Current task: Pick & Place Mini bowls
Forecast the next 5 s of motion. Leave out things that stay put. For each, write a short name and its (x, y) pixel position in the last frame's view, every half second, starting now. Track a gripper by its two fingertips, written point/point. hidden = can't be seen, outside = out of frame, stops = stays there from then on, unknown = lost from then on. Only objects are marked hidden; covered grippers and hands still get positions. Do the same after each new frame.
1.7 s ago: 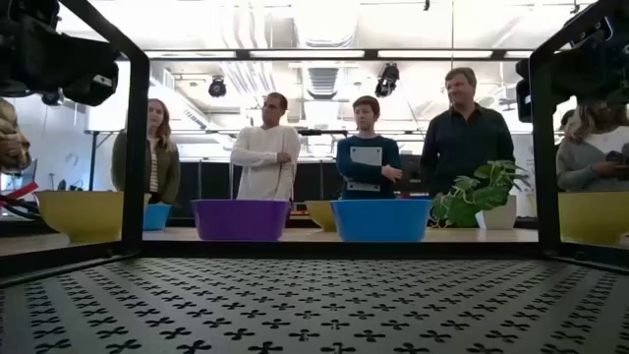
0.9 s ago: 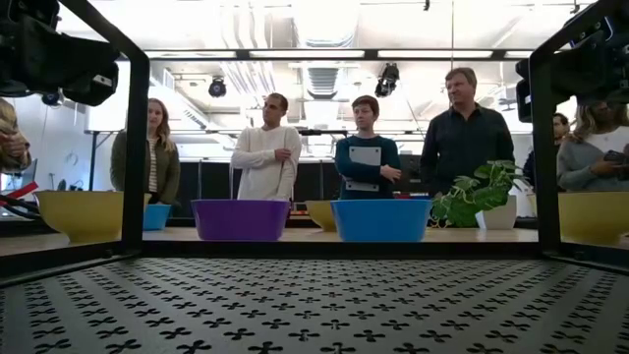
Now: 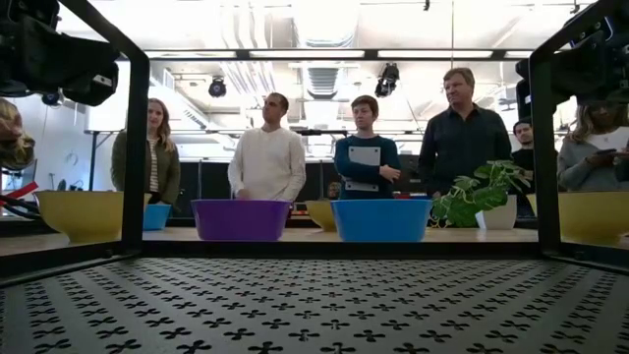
left gripper: (122, 51)/(116, 55) (122, 51)/(116, 55) (122, 51)/(116, 55) (122, 51)/(116, 55) (121, 50)/(116, 54) (119, 46)/(113, 50) (117, 42)/(111, 46) (120, 43)/(115, 47) (131, 51)/(126, 55) (140, 60)/(135, 64) (144, 67)/(139, 71)
right gripper: (516, 67)/(521, 71) (515, 66)/(520, 70) (510, 66)/(515, 70) (495, 68)/(499, 73) (494, 68)/(498, 73) (490, 69)/(495, 74) (486, 70)/(491, 74) (488, 77)/(493, 81) (500, 94)/(506, 97) (528, 112)/(534, 114) (559, 126)/(567, 127)

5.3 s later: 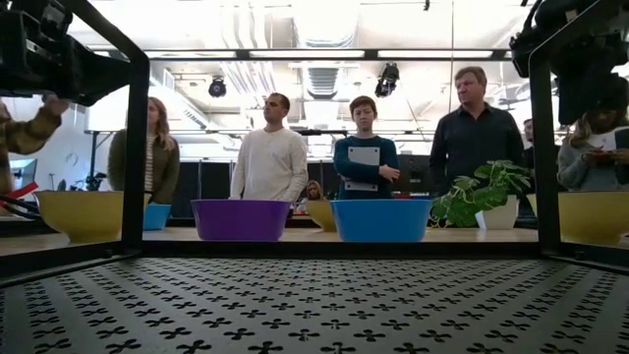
yellow bowl: (591, 216) (591, 216) (591, 216) (591, 216) (591, 216) (591, 216) (591, 216) (585, 214) (563, 206) (527, 188) (493, 157)
right gripper: (561, 132)/(570, 131) (560, 142)/(573, 140) (557, 162)/(569, 158) (552, 175)/(567, 171) (546, 189)/(564, 185) (550, 204)/(560, 200) (558, 216)/(552, 207) (562, 215)/(554, 207) (550, 206)/(546, 199) (518, 184)/(522, 177) (486, 151)/(490, 143)

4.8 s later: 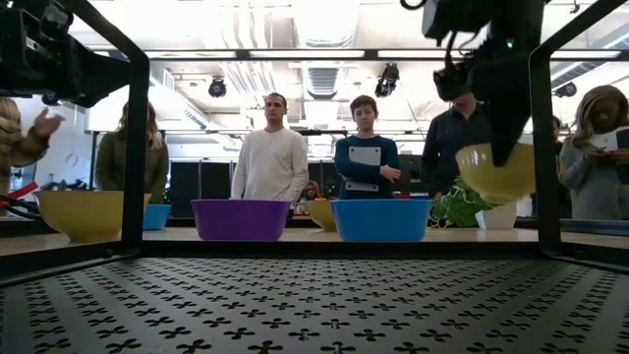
yellow bowl: (504, 171) (475, 137) (451, 109) (428, 85) (410, 60) (405, 38) (403, 39) (423, 52) (456, 58) (488, 63) (511, 96)
right gripper: (498, 166)/(502, 158) (467, 128)/(472, 120) (444, 97)/(451, 88) (426, 70)/(435, 60) (412, 40)/(422, 30) (413, 7)/(420, 0) outside (454, 29)/(460, 15) outside outside outside

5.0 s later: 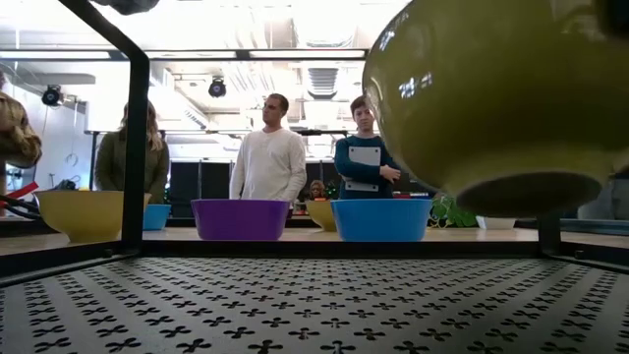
yellow bowl: (511, 96) (536, 110) (557, 130) (571, 143) (572, 143) (572, 143) (572, 145) (565, 159) (570, 163) (574, 168) (577, 170)

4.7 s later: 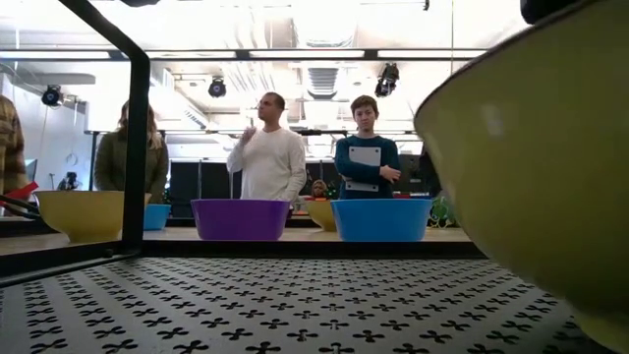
yellow bowl: (576, 169) (578, 170) (581, 171) (582, 171) (587, 170) (595, 167) stops
left gripper: outside outside outside outside outside outside outside outside (196, 65)/(200, 62) (200, 91)/(205, 88) (207, 134)/(213, 131)
right gripper: outside outside (436, 113)/(462, 98) (448, 130)/(477, 116) (486, 134)/(519, 121) (485, 116)/(511, 108) (445, 87)/(462, 83) (404, 57)/(413, 57) (386, 69)/(392, 69) (375, 73)/(382, 73) (367, 66)/(374, 67)

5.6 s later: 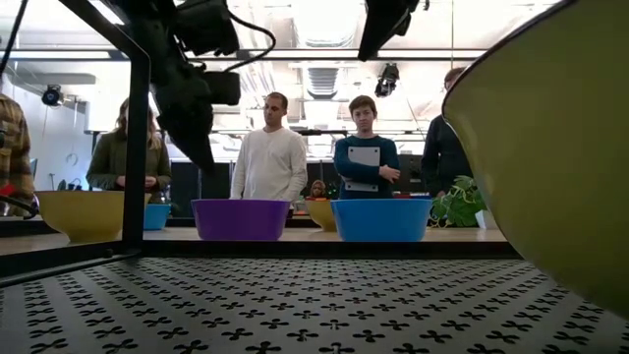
purple plastic bowl: (241, 219) (241, 219) (241, 219) (239, 215) (233, 205) (245, 156) (243, 94) (227, 37) (227, 12) (201, 23) (175, 34)
left gripper: (207, 174)/(214, 172) (207, 200)/(221, 204) (207, 206)/(225, 211) (215, 206)/(227, 207) (224, 192)/(232, 190) (234, 148)/(243, 145) (223, 82)/(234, 77) (197, 10)/(208, 2) outside outside outside
right gripper: (359, 60)/(366, 60) (358, 59)/(365, 59) (357, 59)/(364, 59) (356, 58)/(363, 58) (356, 54)/(363, 55) (353, 31)/(360, 32) outside outside outside outside outside

